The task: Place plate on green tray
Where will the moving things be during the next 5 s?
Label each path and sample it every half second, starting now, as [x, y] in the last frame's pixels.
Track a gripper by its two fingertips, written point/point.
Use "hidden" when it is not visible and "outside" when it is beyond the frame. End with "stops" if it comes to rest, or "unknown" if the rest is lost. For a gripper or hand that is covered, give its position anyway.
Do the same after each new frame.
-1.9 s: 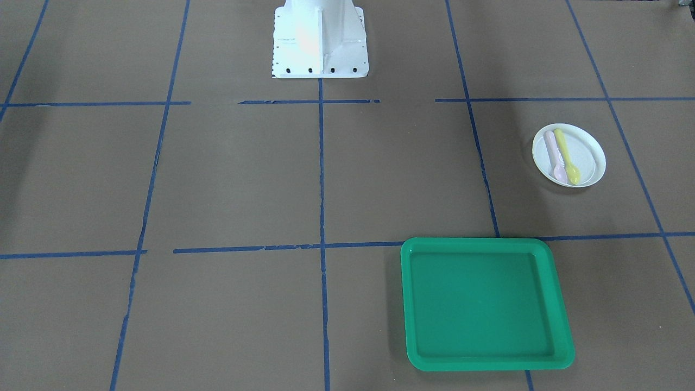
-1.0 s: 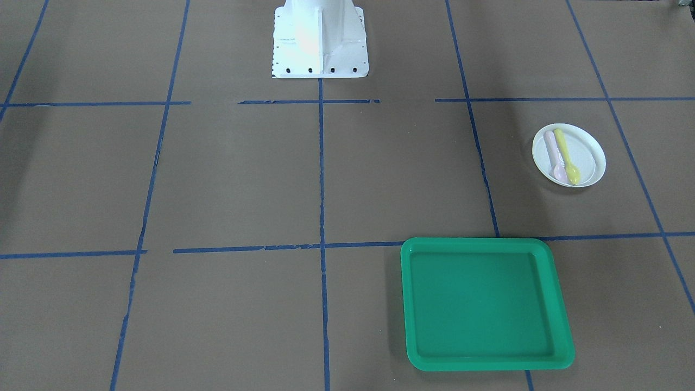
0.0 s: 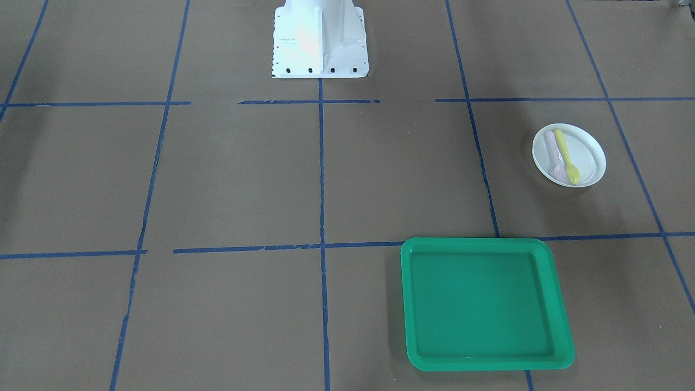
white plate holding two spoons: [569, 155] [569, 155] [569, 155] [569, 155] [569, 155] [569, 155] [567, 156] [564, 157] [561, 159] [572, 165] [576, 178]
robot's left gripper: outside [667, 178]/[634, 174] [646, 184]/[612, 180] [623, 182]/[591, 176] [610, 174]/[578, 168] [613, 167]/[582, 162] [604, 166]/[585, 163] [598, 166]/[587, 164] [594, 163]/[593, 163] [608, 164]/[607, 164] [618, 173]/[618, 173]

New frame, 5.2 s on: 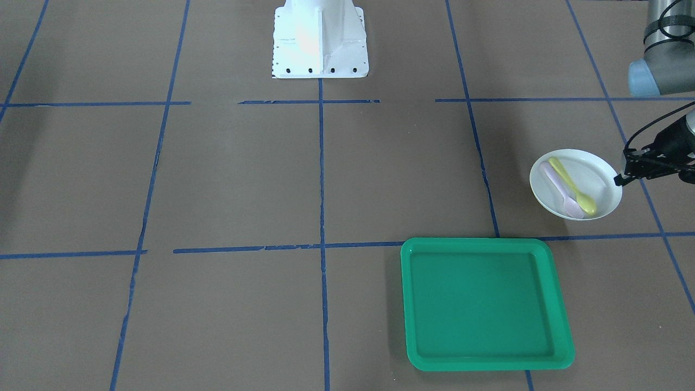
white plate holding two spoons: [576, 185] [565, 225] [555, 265] [533, 288] [509, 299] [498, 308] [486, 304] [474, 300] stops
robot's left gripper: [618, 184]/[617, 183] [615, 229]/[614, 229] [605, 265]/[604, 265] [575, 284]/[574, 284] [552, 298]/[551, 298] [544, 303]/[543, 303] [520, 296]/[519, 296] [525, 296]/[516, 295] [591, 291]/[558, 289] [637, 238]/[602, 231] [652, 177]/[620, 171]

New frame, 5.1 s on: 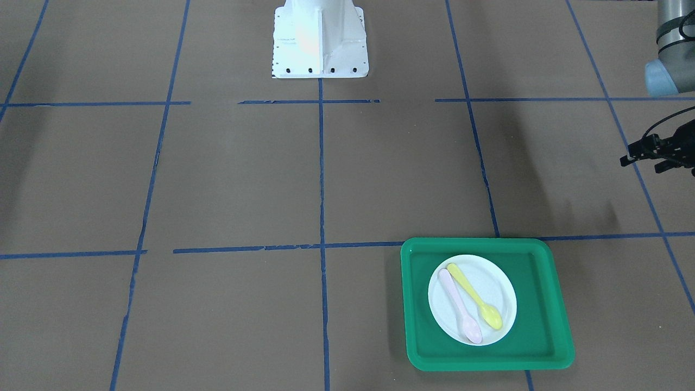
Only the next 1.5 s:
robot's left gripper: [654, 170]/[622, 163] [670, 136]/[638, 131] outside/[674, 107] outside

